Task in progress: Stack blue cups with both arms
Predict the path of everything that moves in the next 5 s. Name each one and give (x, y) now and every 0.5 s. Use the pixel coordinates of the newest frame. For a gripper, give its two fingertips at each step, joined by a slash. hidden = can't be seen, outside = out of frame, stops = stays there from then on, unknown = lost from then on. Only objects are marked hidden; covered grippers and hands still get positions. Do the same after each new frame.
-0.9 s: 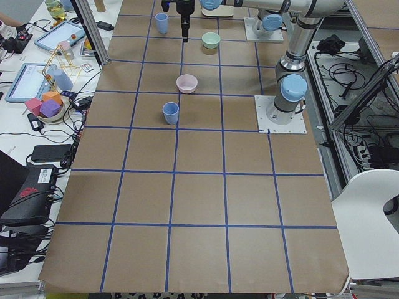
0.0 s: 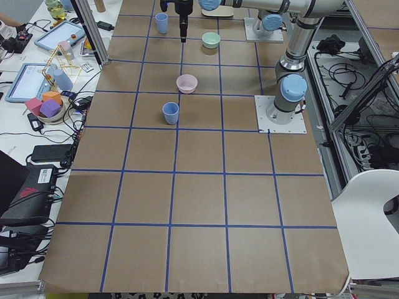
blue cup: (171, 113) (171, 113) (171, 113) (170, 110) (163, 90) (167, 68) (182, 51) (188, 53) (194, 54) (198, 55) (198, 55)
blue cup: (161, 23) (161, 23) (161, 23) (161, 23) (161, 23) (161, 23) (162, 22) (165, 19) (167, 15) (172, 16) (180, 22)
right gripper: (183, 42)/(183, 40) (179, 67)/(179, 64) (175, 92)/(175, 88) (171, 110)/(171, 106) (164, 87)/(164, 84) (167, 64)/(167, 61) (181, 46)/(181, 43) (184, 43)/(184, 40) (187, 39)/(187, 37) stops
left gripper: outside outside outside outside outside outside (162, 19)/(162, 16) (165, 16)/(165, 13) (167, 12)/(167, 9) (172, 13)/(172, 10) (179, 18)/(179, 15)

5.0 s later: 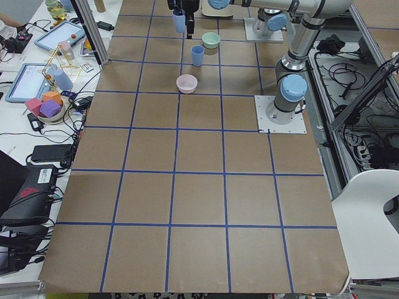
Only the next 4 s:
blue cup: (180, 22) (188, 30) (194, 35) (197, 38) (198, 42) (198, 45) (198, 48) stops
left gripper: (179, 18)/(179, 15) (188, 25)/(188, 22) (194, 30)/(194, 27) (196, 34)/(196, 30) (197, 32)/(197, 29) (196, 28)/(196, 25) (194, 23)/(194, 20) outside outside

